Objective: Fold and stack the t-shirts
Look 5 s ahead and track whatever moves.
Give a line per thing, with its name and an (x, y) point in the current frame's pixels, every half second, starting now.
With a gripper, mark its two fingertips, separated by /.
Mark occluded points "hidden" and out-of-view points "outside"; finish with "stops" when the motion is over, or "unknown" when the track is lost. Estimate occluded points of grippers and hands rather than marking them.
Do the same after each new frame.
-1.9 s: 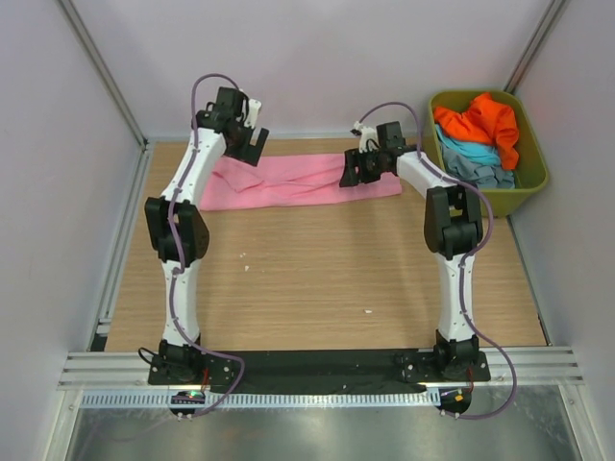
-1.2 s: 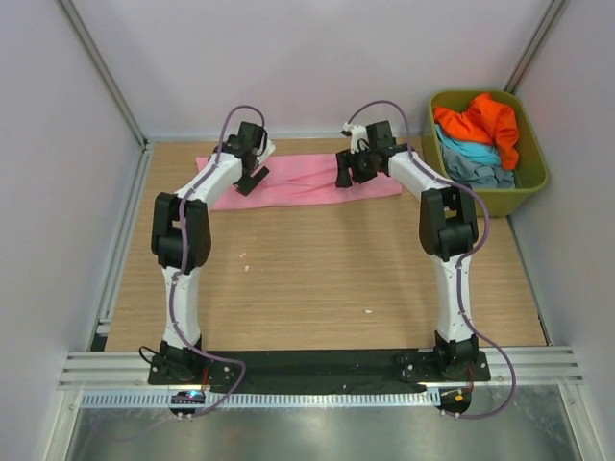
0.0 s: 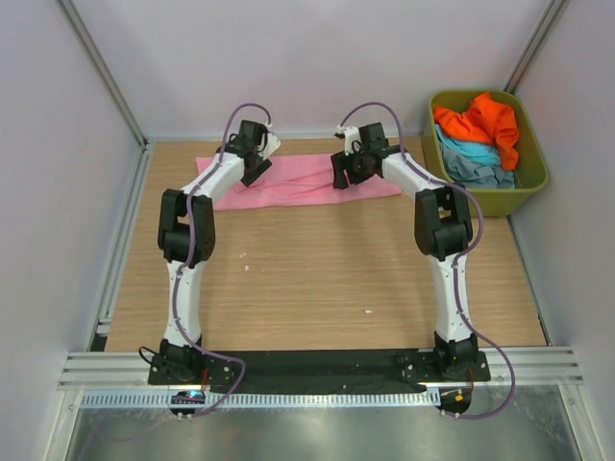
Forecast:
robot's left gripper: (225, 160)/(242, 178) (226, 177)/(242, 192) (228, 180)/(242, 193) (234, 189)/(246, 199) (233, 186)/(243, 194) (237, 189)/(238, 189) (239, 158)/(241, 160) (213, 152)/(237, 165) (213, 174)/(232, 177) (230, 183)/(247, 181) (231, 176)/(247, 174)

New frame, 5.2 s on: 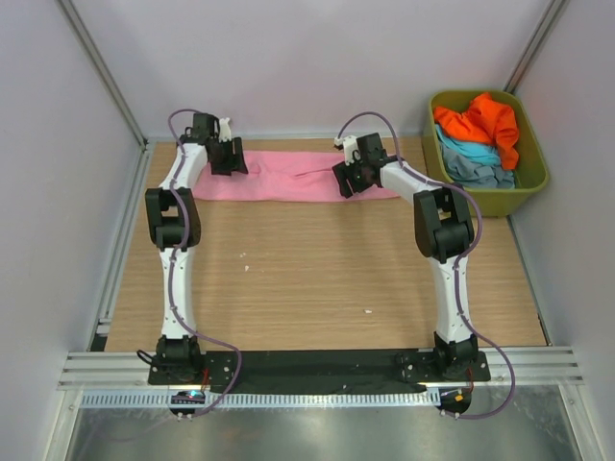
pink t-shirt: (296, 176) (296, 176) (296, 176) (296, 176) (296, 176) (297, 176) (301, 186) (303, 201) (303, 212) stops
robot's left gripper: (232, 174)/(247, 172) (233, 170)/(247, 167) (232, 148)/(247, 146) (229, 138)/(245, 136) (218, 168)/(234, 163) (223, 182)/(238, 177) (225, 196)/(239, 190) (222, 227)/(237, 220) (214, 213)/(230, 207) (212, 222)/(227, 216) (226, 194)/(239, 190)
robot's right gripper: (343, 194)/(358, 185) (344, 193)/(359, 184) (344, 193)/(360, 184) (343, 187)/(359, 179) (321, 141)/(336, 138) (341, 175)/(357, 174) (348, 181)/(363, 178) (349, 207)/(365, 204) (338, 165)/(354, 160) (300, 180)/(310, 178) (312, 189)/(324, 185)

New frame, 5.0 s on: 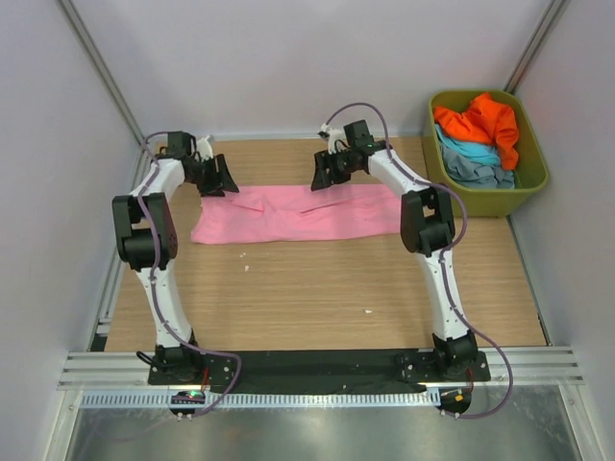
robot's left gripper: (226, 194)/(239, 190) (240, 167)/(251, 170) (240, 190)/(251, 196) (241, 195)/(250, 200) (245, 201)/(249, 203) (253, 191)/(255, 192) (260, 181)/(271, 187) (250, 187)/(258, 192) (253, 193)/(258, 196) (257, 196)/(257, 196) (267, 183)/(267, 183)
robot's right gripper: (312, 189)/(324, 185) (345, 187)/(359, 181) (355, 202)/(369, 197) (356, 208)/(370, 202) stops

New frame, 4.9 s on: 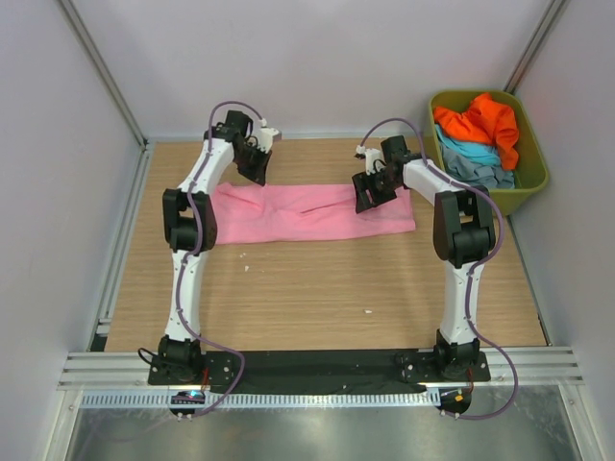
pink t-shirt: (303, 212) (302, 211) (302, 212) (303, 213) (304, 214) (307, 216) (309, 220) (312, 225) stops
robot's left gripper: (265, 184)/(265, 184) (273, 176)/(275, 177) (255, 165)/(268, 171) (245, 215)/(261, 216) (237, 219)/(261, 214) (242, 193)/(265, 189) (254, 180)/(278, 180) (275, 173)/(301, 178) (273, 190)/(299, 195) (268, 192)/(293, 195) (280, 181)/(303, 184)
robot's right gripper: (357, 212)/(372, 206) (357, 212)/(372, 206) (360, 203)/(376, 197) (363, 196)/(379, 190) (365, 209)/(380, 201) (364, 238)/(380, 228) (357, 259)/(372, 247) (346, 197)/(363, 187) (345, 210)/(361, 202) (353, 230)/(367, 224) (363, 259)/(365, 258)

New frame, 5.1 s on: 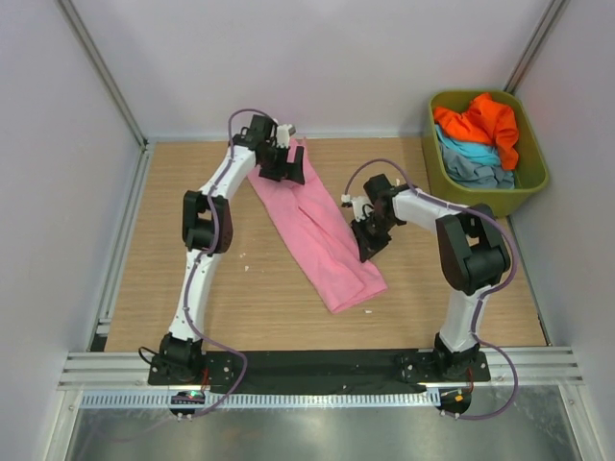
pink t-shirt: (315, 227) (314, 224) (313, 224) (313, 224) (313, 224) (313, 224) (313, 224) (313, 221) (309, 203) (304, 185) (301, 183)
robot's left gripper: (282, 181)/(305, 183) (300, 177)/(322, 181) (283, 168)/(310, 171) (266, 242)/(289, 229) (273, 289)/(290, 275) (288, 297)/(307, 284) (296, 300)/(311, 291) (304, 299)/(304, 299) (306, 250)/(307, 250) (287, 227)/(287, 227) (278, 204)/(279, 204)
robot's right gripper: (362, 261)/(363, 260) (347, 273)/(349, 272) (348, 253)/(361, 244) (365, 249)/(379, 250) (363, 298)/(375, 306) (361, 295)/(373, 303) (355, 298)/(366, 305) (356, 302)/(359, 303) (351, 260)/(351, 260) (342, 215)/(342, 215) (330, 192)/(330, 192)

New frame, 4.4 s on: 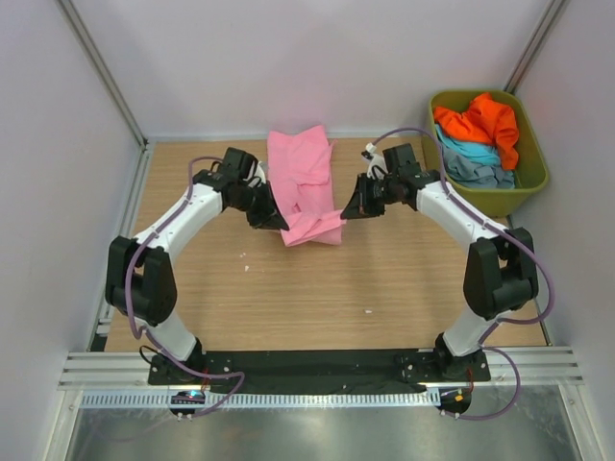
pink t-shirt: (305, 185) (302, 184) (299, 182) (298, 181) (298, 181) (298, 181) (299, 181) (302, 182) (311, 198) (311, 196) (311, 189)
robot's left gripper: (288, 228)/(288, 228) (279, 210)/(279, 210) (268, 195)/(283, 185) (253, 239)/(268, 227) (258, 239)/(273, 227) (265, 235)/(277, 224) (270, 232)/(272, 230) (272, 215)/(272, 215) (278, 223)/(278, 222) (278, 224)/(279, 224) (275, 155)/(288, 146)
robot's right gripper: (344, 217)/(344, 217) (332, 196)/(332, 196) (324, 180)/(340, 181) (331, 229)/(345, 234) (324, 228)/(335, 234) (322, 231)/(333, 238) (324, 232)/(327, 234) (331, 214)/(331, 214) (340, 224)/(340, 224) (341, 229)/(341, 229) (327, 158)/(339, 160)

